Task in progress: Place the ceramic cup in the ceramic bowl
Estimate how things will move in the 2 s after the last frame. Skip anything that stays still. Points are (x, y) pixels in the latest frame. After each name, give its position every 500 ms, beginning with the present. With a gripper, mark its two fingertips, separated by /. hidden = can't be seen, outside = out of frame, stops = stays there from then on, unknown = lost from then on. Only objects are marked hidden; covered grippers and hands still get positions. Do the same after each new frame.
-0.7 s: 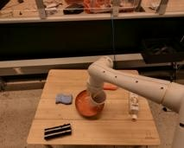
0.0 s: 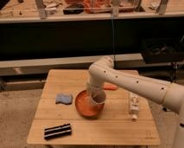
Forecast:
robot's right gripper: (91, 98)/(89, 97) (91, 98)/(89, 97) (94, 101)/(85, 94) (98, 103)/(82, 91) (98, 103)/(82, 91)

